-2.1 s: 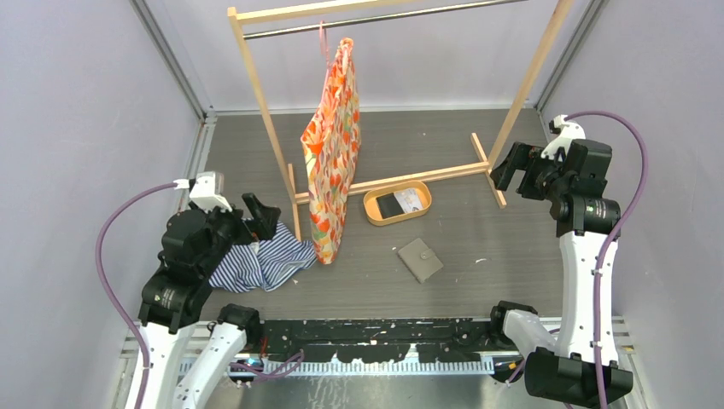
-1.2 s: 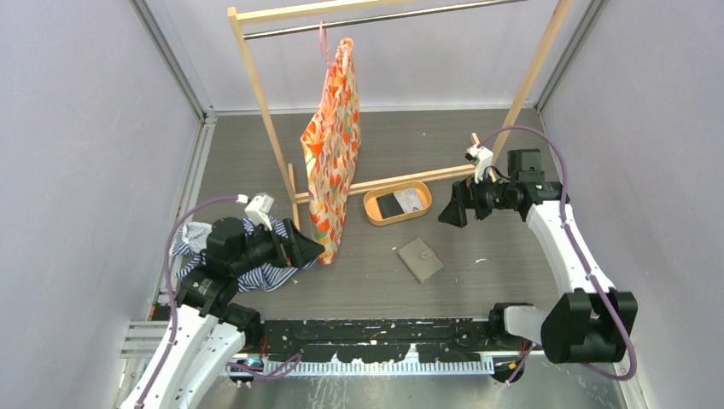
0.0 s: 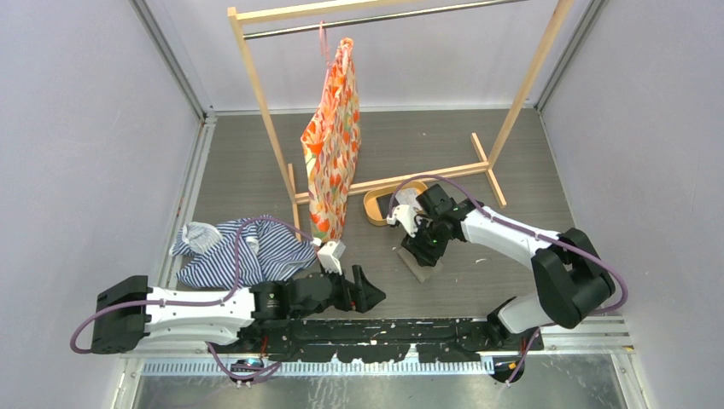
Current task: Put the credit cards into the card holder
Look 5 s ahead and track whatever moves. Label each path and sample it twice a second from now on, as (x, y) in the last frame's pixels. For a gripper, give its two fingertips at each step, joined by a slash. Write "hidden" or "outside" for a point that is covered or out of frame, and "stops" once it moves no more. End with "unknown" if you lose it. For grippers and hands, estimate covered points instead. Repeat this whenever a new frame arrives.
grey card holder: (420, 260) (417, 261) (410, 263) (409, 265) (407, 267) (403, 269) (415, 264) stops
robot's left gripper: (362, 289)/(384, 293) (368, 281)/(390, 282) (379, 282)/(403, 283) (382, 271)/(405, 267) (377, 274)/(400, 268) (363, 276)/(384, 271) (378, 272)/(393, 271) (392, 269)/(401, 269) (421, 261)/(432, 262) (420, 263)/(430, 264) (411, 263)/(424, 265)
robot's right gripper: (420, 264)/(425, 252) (422, 253)/(422, 253) (419, 249)/(419, 249) (417, 250)/(417, 250) (416, 251)/(416, 251) (421, 246)/(421, 246) (441, 246)/(441, 246) (444, 237)/(452, 233) (443, 228)/(453, 222) (426, 240)/(427, 239) (433, 252)/(433, 252)

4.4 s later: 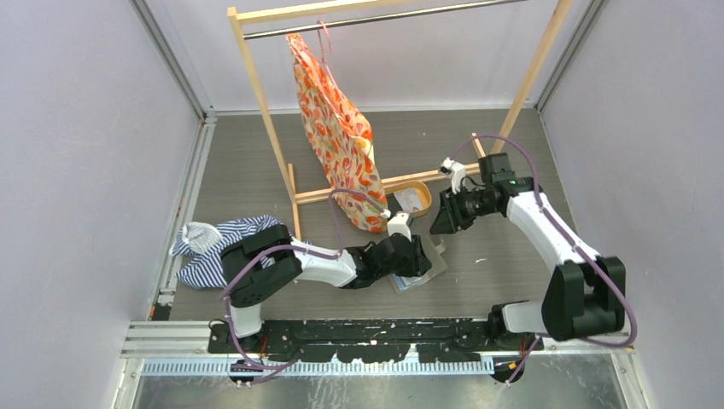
robot's left gripper: (420, 263)/(430, 264) (414, 263)/(426, 265) (393, 275)/(408, 276) (390, 274)/(407, 273) (392, 274)/(408, 273) (395, 273)/(411, 272) (399, 275)/(416, 273) (407, 271)/(423, 269) (403, 272)/(419, 269) (406, 270)/(422, 267) (409, 264)/(426, 260)
robot's right gripper: (430, 232)/(435, 229) (432, 251)/(432, 251) (427, 256)/(428, 255) (427, 256)/(428, 256) (428, 257)/(429, 257) stops

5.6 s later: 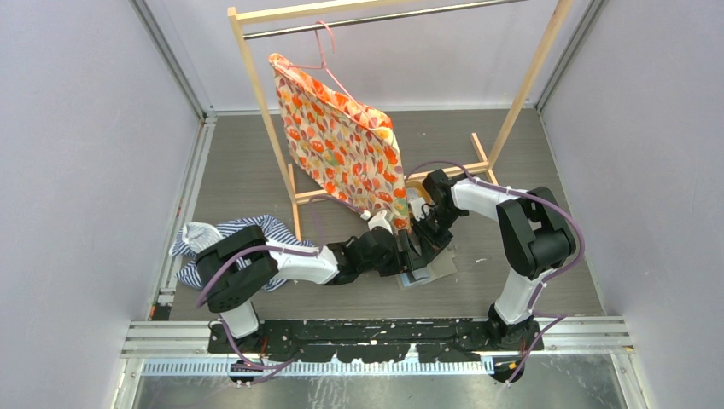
grey card holder: (425, 263) (425, 263) (428, 262) (431, 261) (426, 262) (411, 267) stops
robot's left gripper: (406, 266)/(424, 262) (402, 268)/(421, 263) (407, 269)/(427, 264) (412, 267)/(430, 262) (412, 267)/(429, 261) (421, 254)/(435, 248) (411, 247)/(427, 242) (385, 249)/(402, 247) (371, 277)/(387, 273) (385, 275)/(398, 271) (392, 272)/(405, 266)
robot's right gripper: (425, 262)/(426, 262) (425, 263)/(426, 262) (427, 263)/(428, 262) (430, 262)/(431, 261) (429, 261)/(430, 260) (416, 264)/(417, 264) (426, 240)/(432, 236) (413, 275)/(416, 261) (405, 277)/(409, 267) (408, 269)/(412, 264) (413, 266)/(415, 264)

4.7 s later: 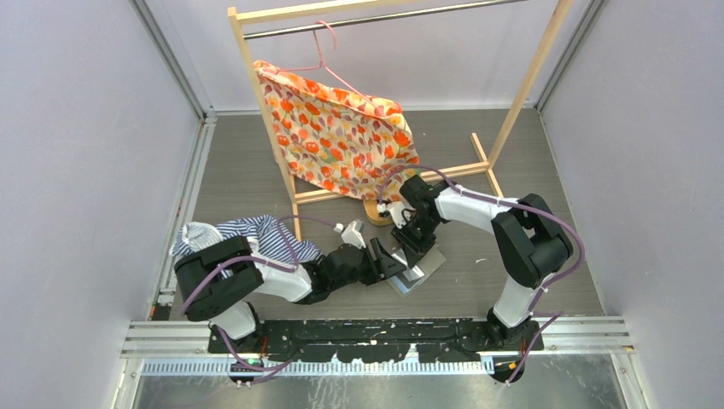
grey card holder: (414, 268) (416, 268) (418, 268) (417, 266) (416, 266) (420, 266) (424, 266) (429, 267) (422, 264) (421, 264) (429, 267)
robot's left gripper: (392, 271)/(405, 266) (389, 273)/(404, 266) (392, 271)/(405, 264) (392, 261)/(400, 256) (404, 254)/(407, 252) (409, 253)/(412, 251) (413, 254)/(417, 252) (416, 254)/(418, 253) (410, 253)/(410, 253) (407, 253)/(408, 253) (415, 253)/(417, 253)
robot's right gripper: (411, 266)/(414, 263) (412, 266)/(415, 265) (414, 267)/(416, 265) (412, 267)/(415, 265) (410, 259)/(417, 257) (414, 246)/(423, 244) (419, 239)/(426, 238) (424, 243)/(430, 242) (422, 239)/(428, 238) (417, 240)/(420, 240) (432, 244)/(434, 243)

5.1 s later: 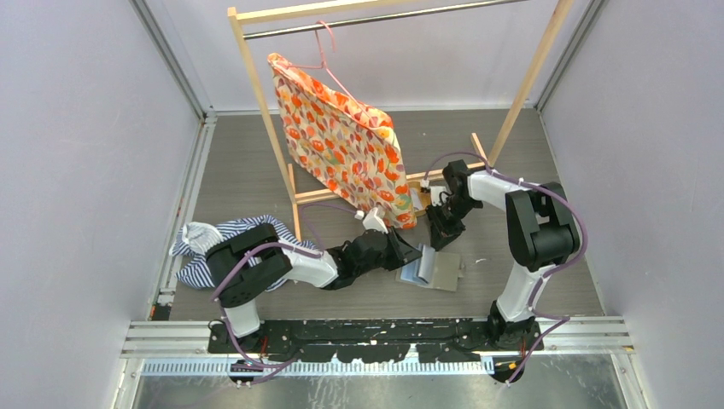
robot's left gripper: (418, 254)/(421, 253) (423, 254)/(424, 253) (422, 257)/(423, 257) (415, 256)/(416, 256) (422, 255)/(424, 254) (429, 259)/(431, 258) (433, 262)/(436, 261) stops
robot's right gripper: (433, 249)/(435, 249) (434, 240)/(440, 238) (446, 255)/(447, 255) (442, 256)/(442, 256) (443, 261)/(443, 261) (443, 261)/(443, 261) (443, 260)/(443, 260) (443, 257)/(443, 257) (445, 253)/(446, 252) (444, 240)/(447, 239) (436, 243)/(442, 241)

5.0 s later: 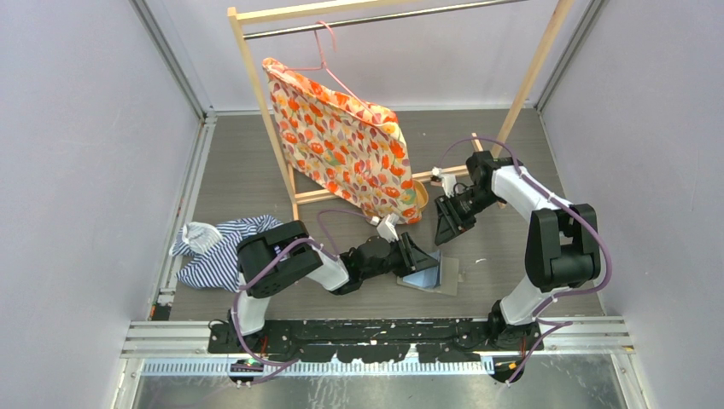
orange oval tray: (397, 202) (397, 202) (397, 202) (397, 202) (397, 202) (397, 202) (397, 202) (397, 202) (401, 204) (427, 213) (466, 223)
black credit card: hidden hidden hidden hidden hidden hidden hidden hidden hidden (418, 214) (456, 224)
silver credit card: hidden hidden hidden hidden hidden hidden hidden hidden hidden (438, 214) (477, 223)
robot's left gripper: (432, 265)/(437, 262) (431, 264)/(437, 262) (431, 264)/(437, 262) (427, 267)/(434, 264) (412, 263)/(422, 261) (408, 257)/(416, 258) (411, 267)/(415, 270) (365, 230)/(391, 253) (346, 244)/(367, 263) (353, 251)/(374, 269) (362, 252)/(383, 271)
robot's right gripper: (436, 243)/(442, 241) (437, 250)/(444, 246) (439, 251)/(445, 247) (439, 251)/(446, 248) (439, 251)/(446, 247) (438, 250)/(441, 248) (439, 258)/(439, 258) (422, 180)/(427, 177) (420, 204)/(421, 203) (462, 221)/(463, 220) (487, 225)/(499, 220)

